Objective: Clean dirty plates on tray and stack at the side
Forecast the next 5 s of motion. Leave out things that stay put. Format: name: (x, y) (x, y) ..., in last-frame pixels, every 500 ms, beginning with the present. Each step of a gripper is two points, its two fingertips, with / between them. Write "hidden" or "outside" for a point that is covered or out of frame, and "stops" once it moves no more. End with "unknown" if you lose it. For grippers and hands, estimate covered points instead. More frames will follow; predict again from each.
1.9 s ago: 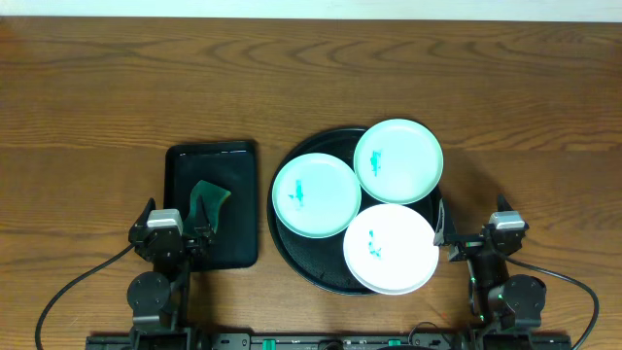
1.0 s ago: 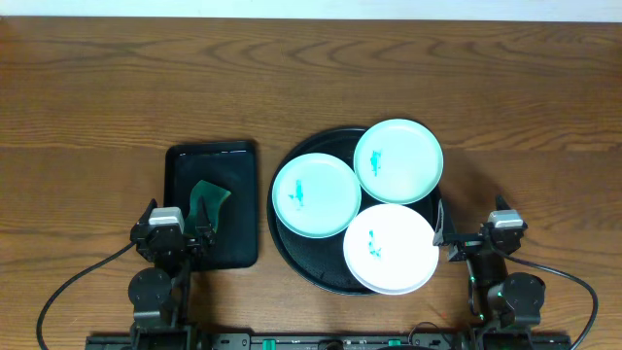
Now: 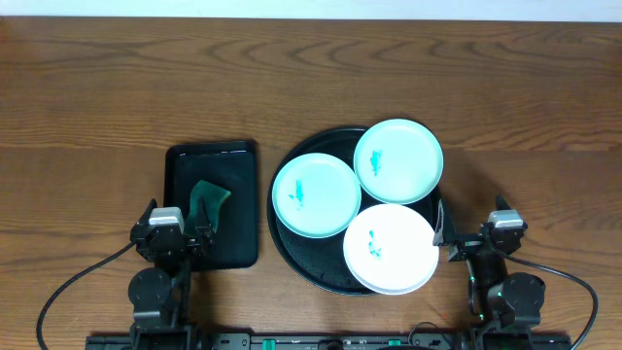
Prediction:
robot's left gripper: (157, 204)/(199, 199) (163, 206)/(202, 200) (198, 228)/(230, 218) (190, 216)/(226, 200) (157, 214)/(199, 199) (163, 220)/(205, 204) (165, 220)/(206, 204) (166, 216)/(207, 200) stops
robot's right gripper: (442, 201)/(495, 197) (442, 201)/(495, 197) (442, 201)/(494, 197) (442, 201)/(494, 197) (442, 201)/(494, 197) (442, 201)/(494, 197) (449, 196)/(503, 194) (447, 185)/(501, 181) (387, 162)/(428, 157) (343, 200)/(383, 180) (321, 196)/(352, 180)

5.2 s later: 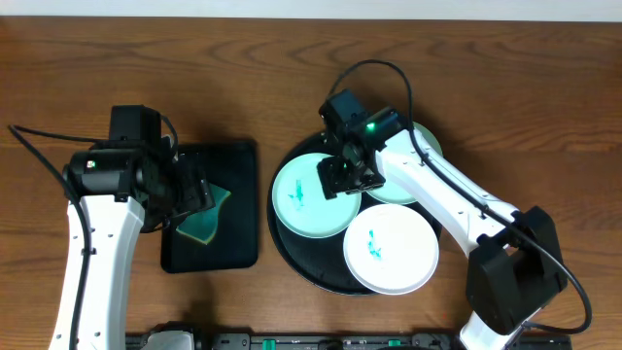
robot's left gripper: (166, 215)/(207, 199) (166, 215)/(207, 199) (166, 215)/(207, 199) (166, 215)/(207, 199) (166, 215)/(207, 199) (168, 207)/(191, 199) (177, 206)/(204, 198) (187, 205)/(210, 202) (185, 214)/(205, 209) (189, 211)/(209, 207) (199, 212)/(206, 211)
robot's right gripper: (325, 190)/(354, 185) (335, 206)/(365, 205) (337, 197)/(363, 197) (346, 195)/(357, 196) (352, 195)/(352, 195) stops

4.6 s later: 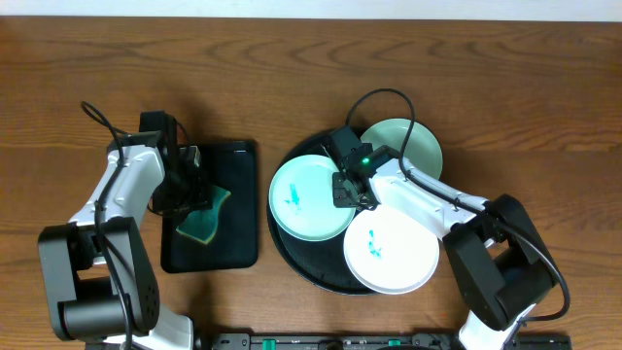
robot's left gripper: (190, 211)/(209, 207) (203, 211)/(204, 211) (203, 211)/(205, 211) (175, 189)/(204, 181) (183, 196)/(202, 190) (185, 213)/(211, 208) (189, 219)/(215, 214) (205, 216)/(208, 216) (190, 219)/(221, 212) (187, 212)/(216, 206) (191, 217)/(217, 211)

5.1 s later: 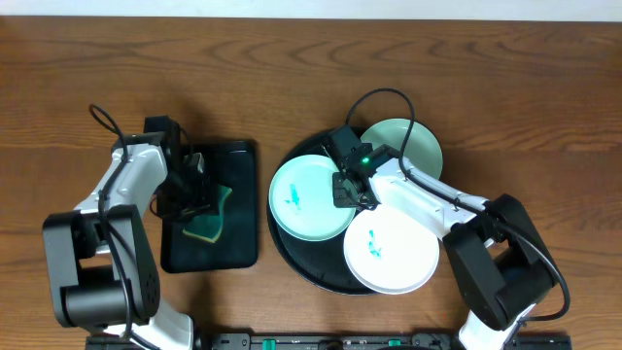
green and yellow sponge: (207, 211) (208, 210) (202, 194) (201, 189) (207, 197) (233, 184) (272, 190) (290, 193) (307, 189) (288, 187) (300, 193)
robot's left gripper: (193, 218)/(216, 213) (206, 213)/(208, 212) (205, 198)/(207, 197) (198, 193)/(200, 192) (205, 202)/(207, 201) (237, 188)/(239, 187) (271, 197)/(274, 197) (296, 196)/(298, 196) (305, 191)/(307, 191) (281, 193)/(283, 193) (303, 200)/(305, 199)

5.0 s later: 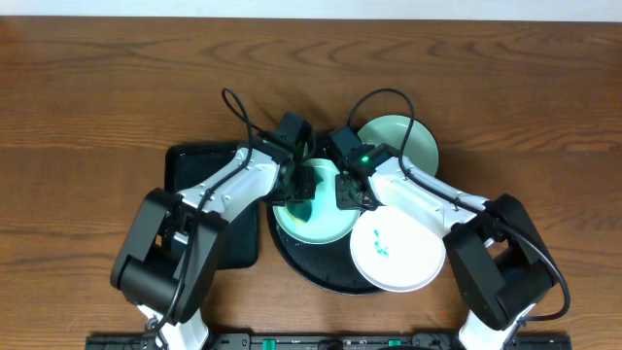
green and yellow sponge: (300, 193) (317, 193) (330, 198) (326, 210) (316, 205) (307, 195) (297, 186) (246, 185) (202, 184) (193, 185) (193, 185)
mint green plate: (317, 201) (321, 199) (324, 196) (322, 199) (322, 199) (321, 199) (320, 198) (319, 199) (317, 198) (312, 190) (307, 182)
mint green plate: (394, 157) (402, 163) (409, 167) (404, 163) (404, 163) (404, 163) (403, 162) stops
robot's left gripper: (303, 200)/(305, 199) (334, 187)/(335, 187) (342, 204)/(344, 204) (328, 220)/(331, 219) (311, 209)/(313, 208) (291, 189)/(293, 189) (293, 189)/(295, 189) (266, 187)/(268, 187) (194, 185)/(196, 184) (188, 187)/(191, 185) (188, 185)/(191, 184)
robot's right gripper: (358, 199)/(358, 199) (364, 201)/(364, 201) (364, 200)/(364, 200) (363, 200)/(363, 200) (363, 200)/(363, 200) (362, 199)/(362, 199) (361, 199)/(361, 199) (361, 198)/(361, 198) (357, 189)/(357, 189) (351, 178)/(351, 178) (349, 180)/(349, 180)

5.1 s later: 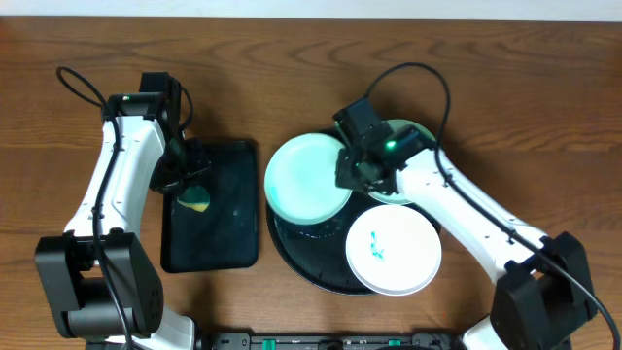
mint green plate: (309, 179) (316, 145) (322, 157) (331, 156) (340, 156) (350, 156) (324, 158) (330, 155) (321, 164) (314, 181) (346, 140)
robot's right gripper: (353, 176)/(353, 176) (361, 144)/(361, 144) (364, 142)/(364, 142) (382, 151)/(382, 151) (376, 133)/(376, 133) (375, 128)/(375, 128) (352, 128)/(352, 128) (338, 134)/(338, 134) (328, 140)/(328, 140) (326, 160)/(326, 160) (381, 132)/(381, 132)

